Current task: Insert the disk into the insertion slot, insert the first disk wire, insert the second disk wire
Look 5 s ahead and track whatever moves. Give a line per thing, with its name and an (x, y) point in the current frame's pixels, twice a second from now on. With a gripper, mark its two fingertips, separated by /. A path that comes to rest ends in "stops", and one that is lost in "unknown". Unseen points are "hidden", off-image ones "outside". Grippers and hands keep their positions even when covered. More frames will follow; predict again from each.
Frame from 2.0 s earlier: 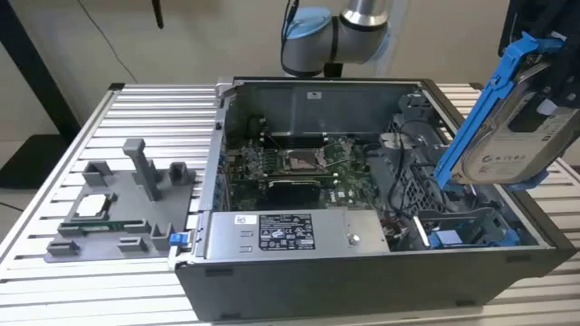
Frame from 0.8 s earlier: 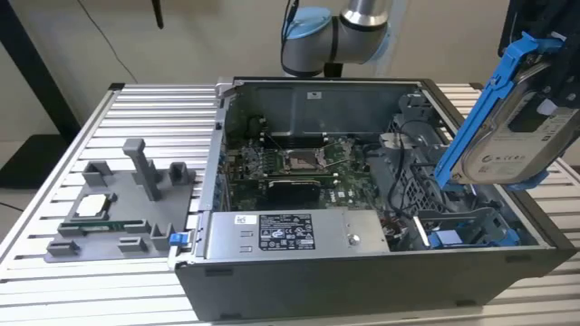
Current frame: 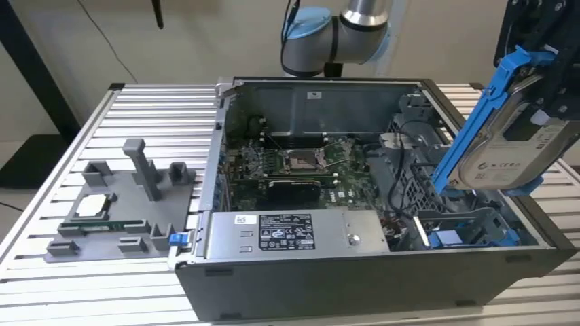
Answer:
hard disk in blue caddy: (514, 129) (514, 133) (515, 136) (515, 139) (514, 140) (513, 143) (511, 149) (507, 154) (502, 159) (497, 164) (493, 170)
gripper: (506, 130)/(506, 130) (507, 135)/(507, 135) (508, 138)/(508, 138) (507, 140)/(507, 140) (507, 140)/(507, 140) (505, 142)/(505, 142) (505, 147)/(505, 147) (501, 152)/(501, 152) (496, 157)/(496, 157) (492, 162)/(492, 162) (489, 167)/(489, 167)

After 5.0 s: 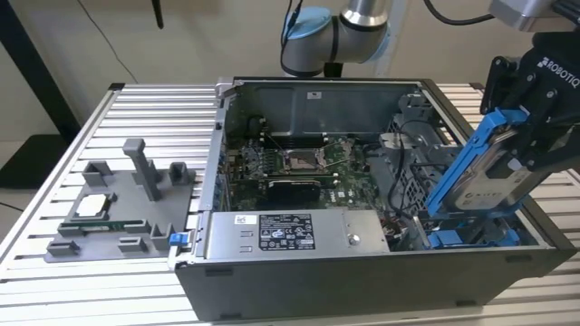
hard disk in blue caddy: (493, 170) (490, 175) (489, 178) (487, 180) (484, 183) (482, 186) (479, 190) (475, 195) (472, 198) (471, 200) (469, 202)
gripper: (489, 167)/(489, 167) (486, 171)/(486, 171) (485, 175)/(485, 175) (484, 177)/(484, 177) (481, 180)/(481, 180) (478, 183)/(478, 183) (475, 189)/(475, 189) (471, 194)/(471, 194) (468, 198)/(468, 198) stops

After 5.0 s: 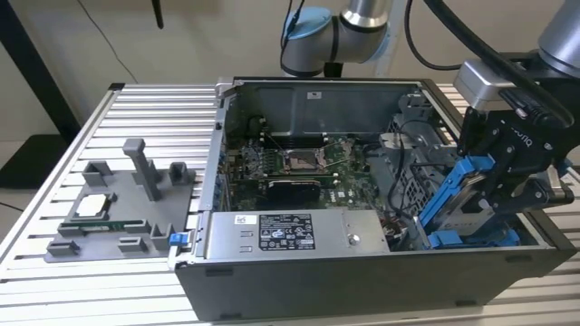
hard disk in blue caddy: (469, 202) (465, 209) (461, 216) (456, 224) (452, 231) stops
gripper: (466, 201)/(466, 201) (455, 168)/(492, 225) (458, 163)/(496, 220) (456, 158)/(493, 214) (455, 149)/(492, 205) (451, 143)/(485, 197) (446, 139)/(478, 192) (444, 138)/(475, 190) (443, 137)/(474, 188) (443, 136)/(473, 188) (446, 147)/(466, 180)

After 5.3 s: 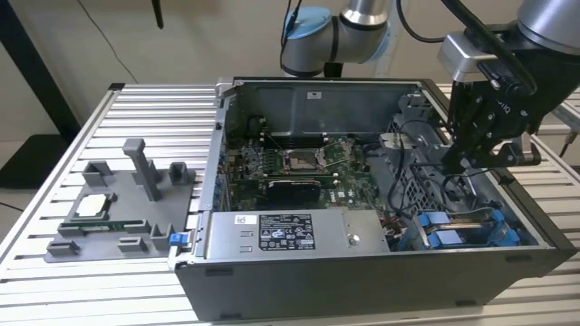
black disk cable: (430, 172) (430, 172) (431, 173) (434, 174) (438, 176) (442, 177) (447, 179) (451, 179) stops
gripper: (452, 166)/(452, 166) (452, 167)/(452, 167) (454, 169)/(454, 169) (460, 175)/(460, 175) (465, 181)/(465, 181) (470, 185)/(470, 185) (475, 190)/(475, 190) (480, 193)/(480, 193) (483, 195)/(483, 195) stops

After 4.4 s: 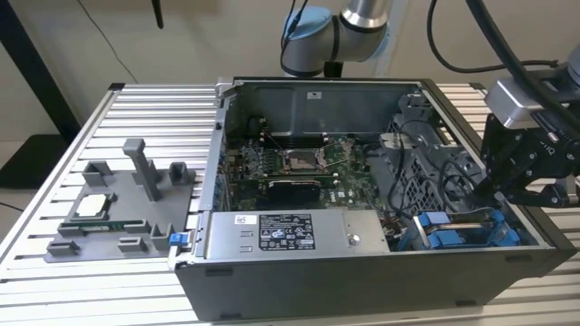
gripper: (483, 197)/(483, 197) (483, 199)/(483, 199) (482, 202)/(482, 202) (482, 204)/(482, 204) (481, 206)/(481, 206) (481, 207)/(481, 207) (480, 208)/(480, 208) stops

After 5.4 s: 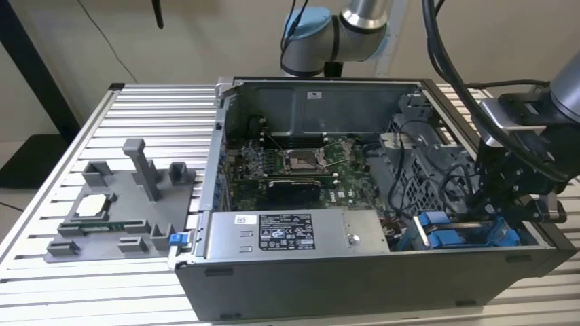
gripper: (476, 208)/(476, 208) (474, 211)/(474, 211) (469, 176)/(498, 232) (476, 165)/(508, 222) (484, 153)/(518, 210) (486, 150)/(521, 207) (486, 150)/(521, 207) (487, 150)/(522, 207) (494, 149)/(530, 206) (502, 148)/(539, 205) (503, 144)/(538, 200)

